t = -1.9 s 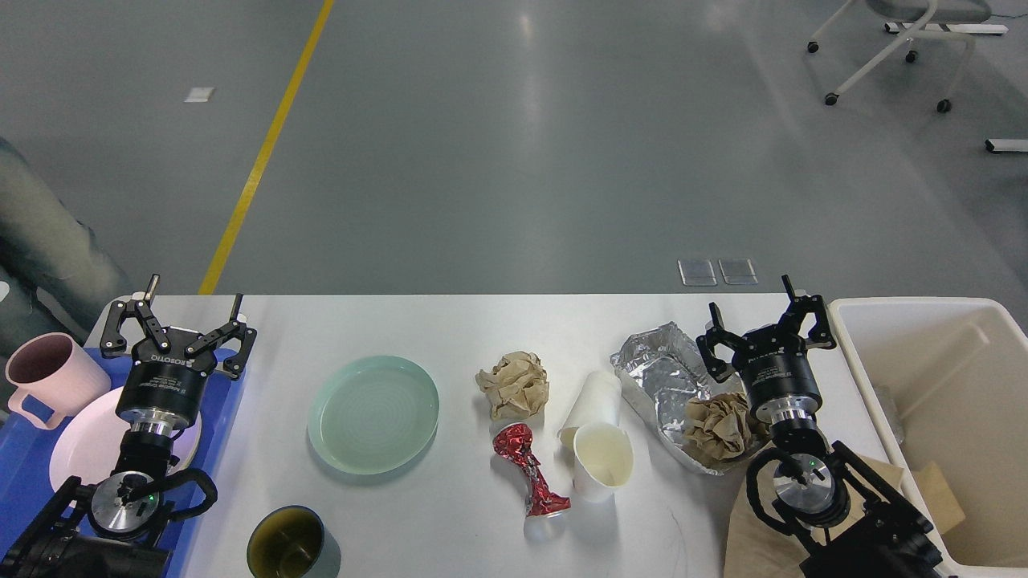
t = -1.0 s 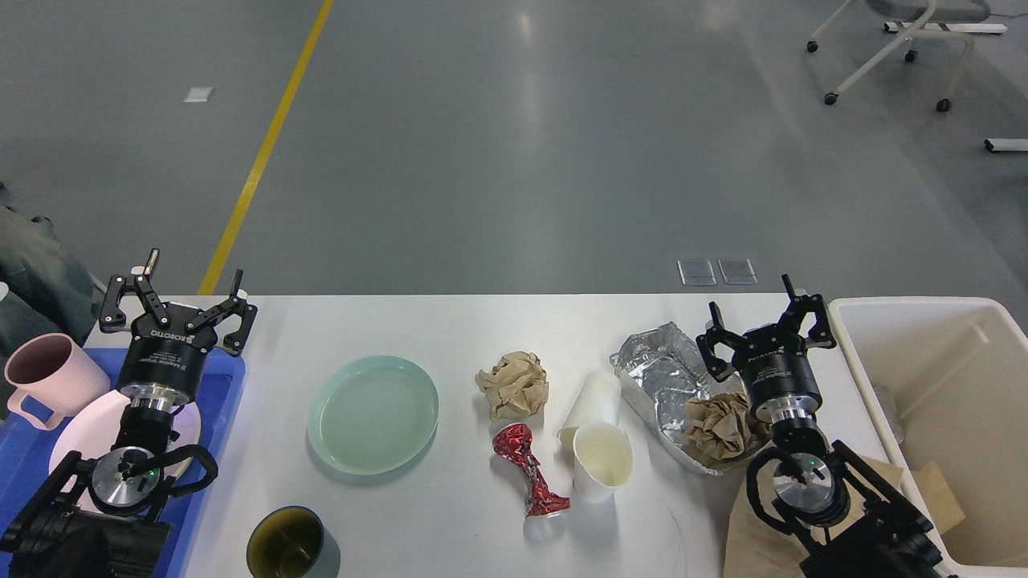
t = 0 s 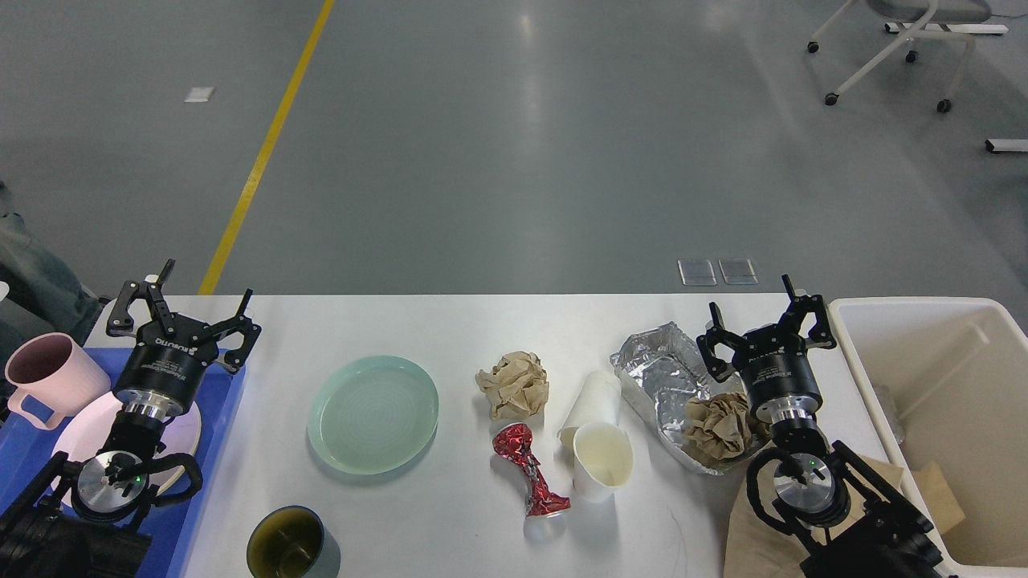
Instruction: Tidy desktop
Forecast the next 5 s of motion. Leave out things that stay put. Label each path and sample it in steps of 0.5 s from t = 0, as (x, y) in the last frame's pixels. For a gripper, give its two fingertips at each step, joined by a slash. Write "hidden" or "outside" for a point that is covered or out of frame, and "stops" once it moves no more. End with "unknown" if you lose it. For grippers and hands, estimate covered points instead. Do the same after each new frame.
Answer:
robot's left gripper: (188, 260)/(256, 289) (106, 224)/(178, 263) (166, 156)/(175, 221) (303, 168)/(238, 186) (390, 300)/(313, 275) (329, 292)/(228, 280) (261, 306)/(152, 317) (282, 411)/(192, 413) (281, 516)/(211, 515) (281, 540)/(227, 539) (263, 557)/(263, 557)

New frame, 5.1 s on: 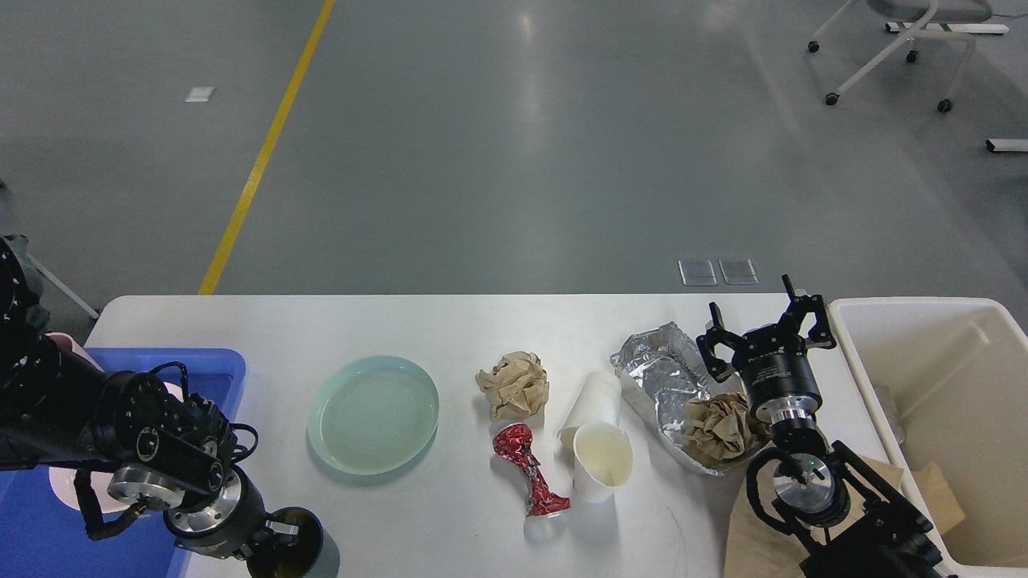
dark teal mug: (294, 546) (276, 533) (247, 464) (217, 395) (134, 414) (20, 520) (56, 535) (88, 538) stops
robot's left gripper: (261, 555)/(261, 555) (247, 539)/(247, 539) (201, 450)/(201, 450) (185, 364)/(185, 364) (67, 409)/(67, 409) outside (14, 546)/(14, 546) (51, 554)/(50, 554) (62, 557)/(38, 566) (93, 536)/(11, 574) (79, 489)/outside

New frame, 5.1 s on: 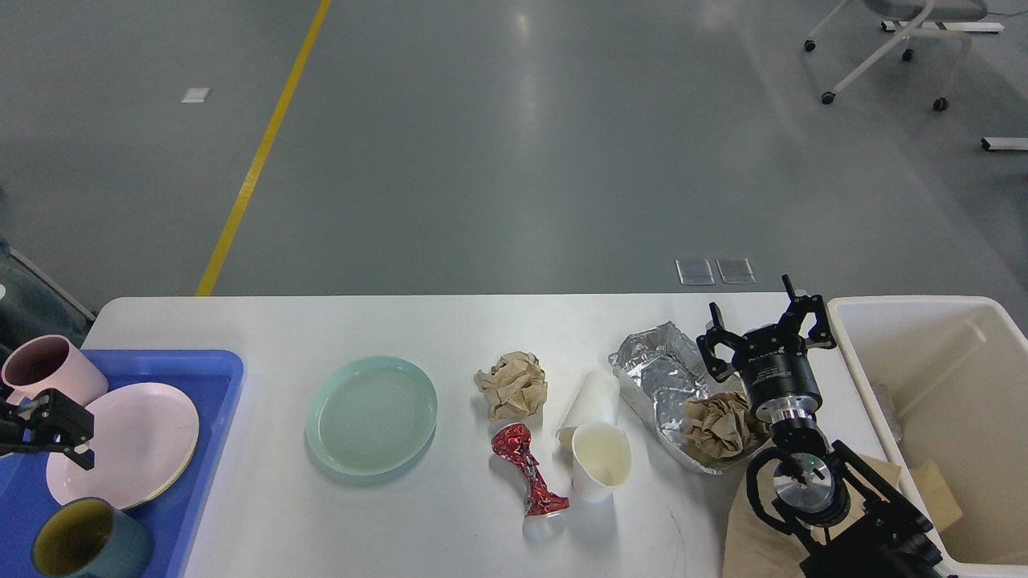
robot's left gripper: (83, 467)/outside (189, 314)/(83, 327) (304, 293)/(193, 304) (305, 309)/(209, 322) (318, 388)/(248, 410) (318, 423)/(256, 450) (329, 421)/(283, 455) (333, 420)/(298, 449) (328, 436)/(306, 451) (321, 447)/(309, 455) (322, 447)/(314, 453)

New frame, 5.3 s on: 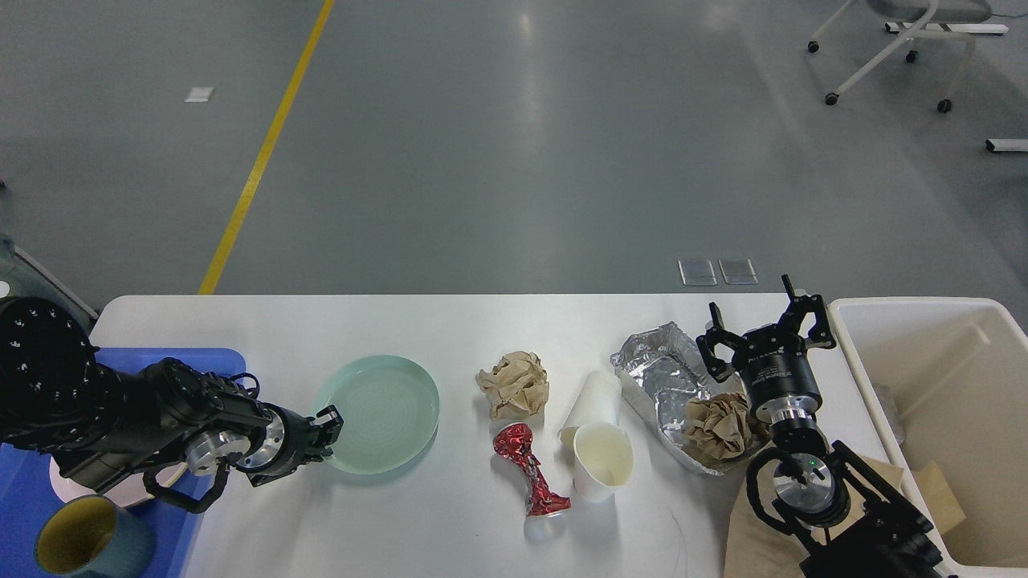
light green plate: (374, 416) (386, 417) (359, 383) (327, 319) (182, 320) (99, 393) (107, 414) (112, 432) (114, 429) (113, 422) (120, 423)
robot's left gripper: (320, 448)/(316, 450) (329, 451)/(329, 451) (299, 429)/(299, 429) (236, 345)/(236, 345) (120, 346)/(120, 346) (10, 440)/(10, 440) (27, 459)/(27, 459) (34, 479)/(34, 479) (58, 457)/(16, 495) (54, 442)/outside (58, 444)/(18, 480)

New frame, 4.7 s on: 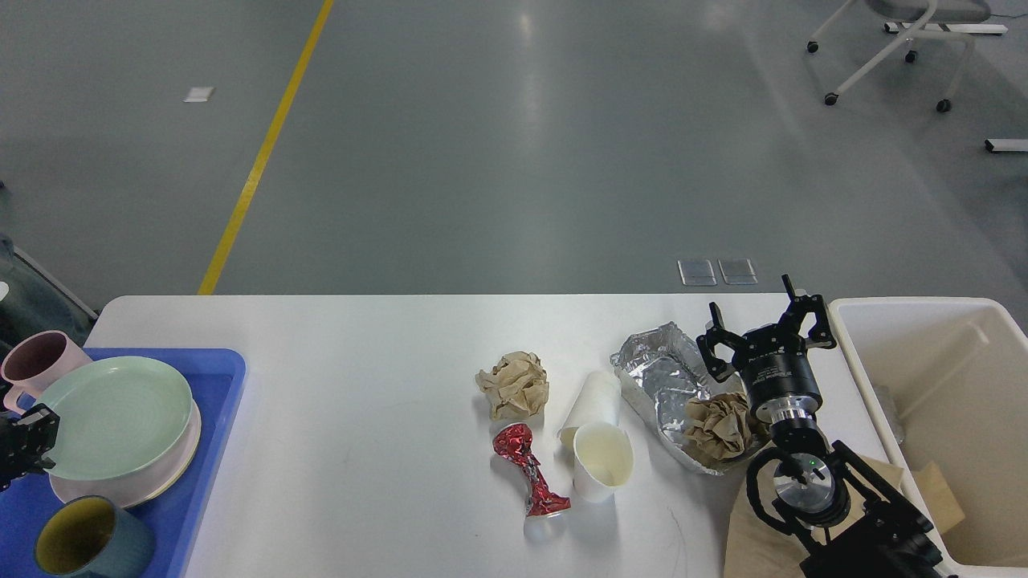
light green plate: (112, 419) (124, 425) (125, 426) (129, 432) (130, 435) (125, 437) (120, 436) (119, 435) (127, 440) (135, 444) (139, 443)
robot's left gripper: (50, 448)/(16, 478) (56, 463)/(40, 478) (68, 445)/(17, 490) (74, 452)/(21, 499) (67, 466)/(28, 501) (58, 472)/(34, 493) (64, 455)/(6, 508) (65, 478)/(21, 518) (49, 473)/(26, 493) (60, 464)/(15, 507) (53, 425)/outside

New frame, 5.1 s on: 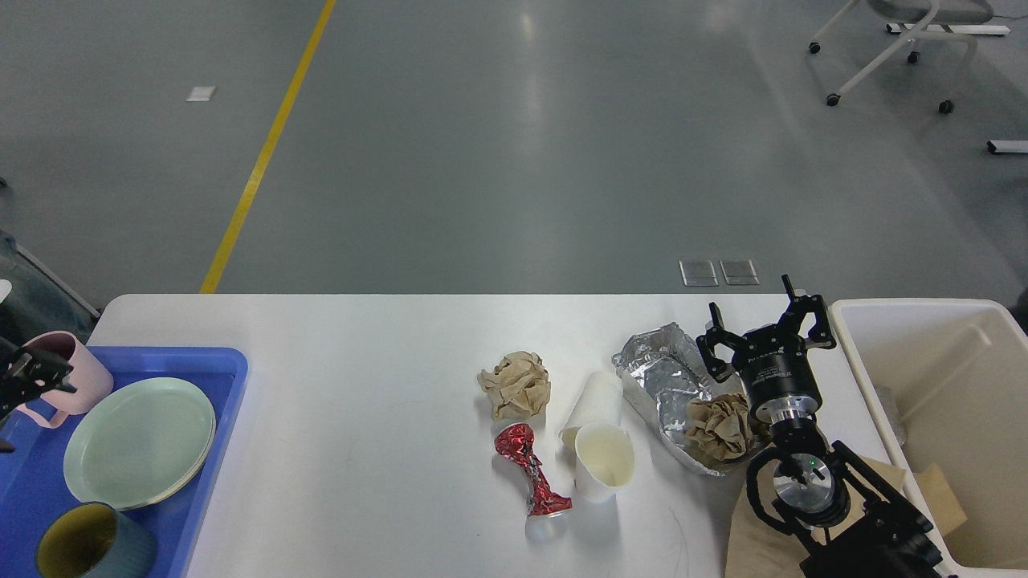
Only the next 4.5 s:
robot's left gripper: (55, 406)/outside (142, 202)/(126, 267) (157, 119)/(212, 176) (181, 242)/(248, 276) (177, 284)/(245, 315) (129, 254)/(206, 283) (117, 230)/(201, 257) (133, 254)/(211, 281) (171, 262)/(243, 286) (167, 262)/(240, 285)

